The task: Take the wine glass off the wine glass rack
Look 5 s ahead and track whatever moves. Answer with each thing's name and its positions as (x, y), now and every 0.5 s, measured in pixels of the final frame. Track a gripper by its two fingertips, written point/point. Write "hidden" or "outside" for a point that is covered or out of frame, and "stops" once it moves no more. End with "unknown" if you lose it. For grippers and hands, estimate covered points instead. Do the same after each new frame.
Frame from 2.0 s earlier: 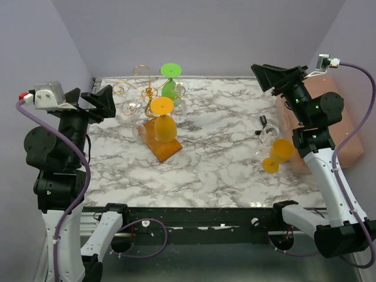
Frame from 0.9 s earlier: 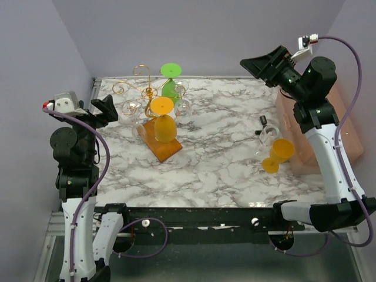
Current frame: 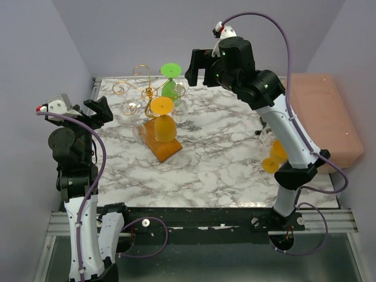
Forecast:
robot's right gripper: (186, 75)/(211, 72) (174, 85)/(198, 80) (167, 89)/(190, 82) (165, 88)/(189, 81) (166, 90)/(187, 83) (167, 89)/(185, 84) (165, 89)/(183, 83) (165, 87)/(184, 81) (167, 83)/(186, 77) (173, 85)/(192, 79) (173, 88)/(192, 82)

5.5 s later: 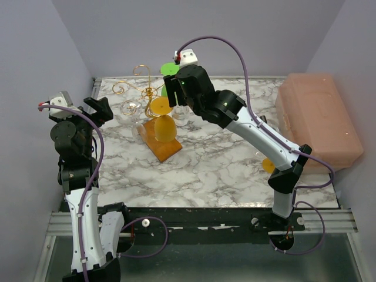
clear wine glass: (180, 109) (178, 109) (175, 105) (175, 102) (178, 100) (180, 99) (194, 104) (215, 116) (218, 126) (215, 130) (211, 126)
robot's left gripper: (83, 106)/(105, 97) (83, 106)/(105, 97) (83, 106)/(106, 97) (84, 106)/(106, 97) (84, 106)/(106, 97) (84, 106)/(106, 97) (90, 104)/(111, 97) (108, 101)/(130, 100) (129, 99)/(151, 108) (158, 120)/(170, 135) (168, 129)/(175, 143)
robot's right gripper: (170, 93)/(189, 87) (166, 92)/(185, 85) (161, 92)/(179, 85) (160, 87)/(179, 80) (163, 81)/(182, 74) (171, 84)/(190, 78) (188, 90)/(207, 85) (208, 101)/(228, 98) (218, 111)/(237, 109) (224, 114)/(240, 114) (227, 108)/(240, 109)

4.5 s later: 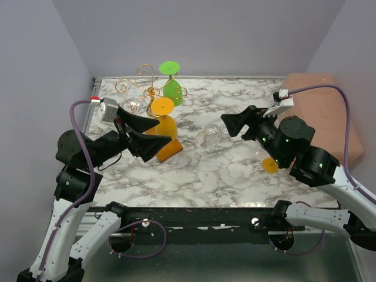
clear wine glass: (215, 130) (211, 125) (204, 126) (197, 126) (195, 129) (195, 128) (195, 123) (193, 120) (196, 119) (198, 117) (201, 119)
robot's left gripper: (160, 121)/(171, 136) (168, 129)/(174, 144) (171, 131)/(175, 144) (175, 133)/(177, 144) (180, 135)/(178, 147) (174, 134)/(176, 145) (176, 135)/(179, 145) (183, 134)/(181, 144) (186, 130)/(185, 137) (188, 126)/(188, 128) (190, 127)/(190, 128)
robot's right gripper: (224, 114)/(240, 114) (228, 108)/(240, 108) (225, 104)/(234, 103) (220, 102)/(228, 101) (217, 97)/(223, 96) (216, 96)/(223, 95) (218, 90)/(226, 89) (212, 89)/(221, 89) (221, 91)/(228, 93) (227, 96)/(232, 98) (233, 99)/(237, 103)

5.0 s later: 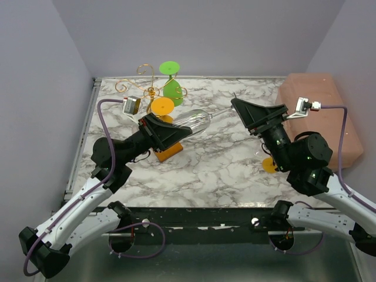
clear wine glass: (201, 119) (199, 121) (199, 123) (204, 132) (213, 136) (215, 141) (215, 149) (215, 155) stops
robot's left gripper: (190, 127)/(190, 128) (190, 124)/(190, 124) (193, 125)/(193, 125) (201, 132)/(201, 132) (216, 140)/(217, 140) (221, 148)/(221, 148) (221, 155)/(221, 155) (218, 159)/(224, 163) (214, 153)/(232, 165) (210, 131)/(230, 143) (157, 105)/(183, 115)
robot's right gripper: (233, 99)/(237, 103) (232, 108)/(243, 113) (244, 110)/(257, 115) (258, 108)/(275, 114) (252, 117)/(273, 122) (259, 118)/(281, 125) (263, 120)/(284, 127) (262, 121)/(284, 128) (262, 121)/(284, 128) (260, 121)/(282, 128) (240, 117)/(263, 121)

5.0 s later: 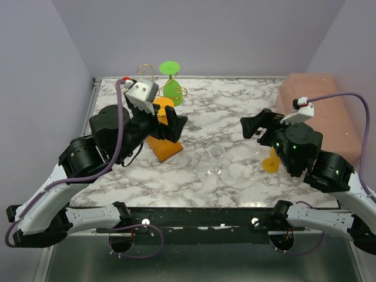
robot's left gripper: (161, 106)/(187, 117) (107, 108)/(136, 109) (108, 102)/(137, 102) (115, 102)/(143, 103) (119, 105)/(145, 107) (120, 105)/(146, 106) (123, 105)/(143, 107) stops
robot's right gripper: (242, 118)/(265, 122) (206, 108)/(230, 108) (191, 105)/(215, 104) (202, 113)/(226, 112) (205, 116)/(228, 115) (204, 117)/(227, 117) stops

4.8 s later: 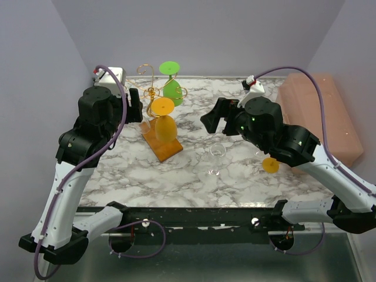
clear wine glass: (137, 119) (134, 120) (131, 121) (133, 119) (138, 117) (144, 116) (147, 121) (145, 124) (144, 128) (141, 131) (142, 138)
robot's left gripper: (122, 102)/(142, 104) (120, 104)/(140, 106) (114, 104)/(134, 104) (111, 98)/(131, 97) (120, 95)/(139, 95) (130, 97)/(148, 99) (133, 102)/(150, 104) (131, 105)/(149, 108) (129, 109)/(147, 112) (119, 113)/(138, 116) (118, 120)/(137, 123)
robot's right gripper: (202, 117)/(225, 117) (202, 118)/(224, 117) (202, 118)/(224, 117) (201, 119)/(224, 118) (204, 120)/(226, 120) (206, 121)/(227, 120) (205, 123)/(227, 123) (208, 123)/(229, 123) (206, 124)/(227, 123) (203, 128)/(222, 128) (203, 134)/(217, 134)

